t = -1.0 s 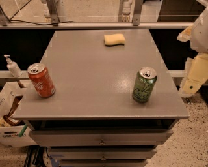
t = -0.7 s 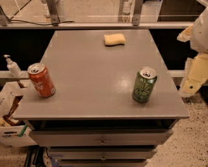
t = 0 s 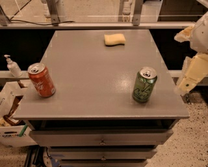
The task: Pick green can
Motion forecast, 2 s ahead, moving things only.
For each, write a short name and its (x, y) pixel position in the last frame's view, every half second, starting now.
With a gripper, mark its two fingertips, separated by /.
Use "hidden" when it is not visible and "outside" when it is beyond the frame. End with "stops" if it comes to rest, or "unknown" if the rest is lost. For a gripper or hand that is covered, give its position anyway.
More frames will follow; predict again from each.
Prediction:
robot gripper: (177, 93)/(175, 38) (166, 96)/(162, 45) (155, 99)/(150, 52) (146, 98)/(144, 62) (142, 90)/(142, 69)

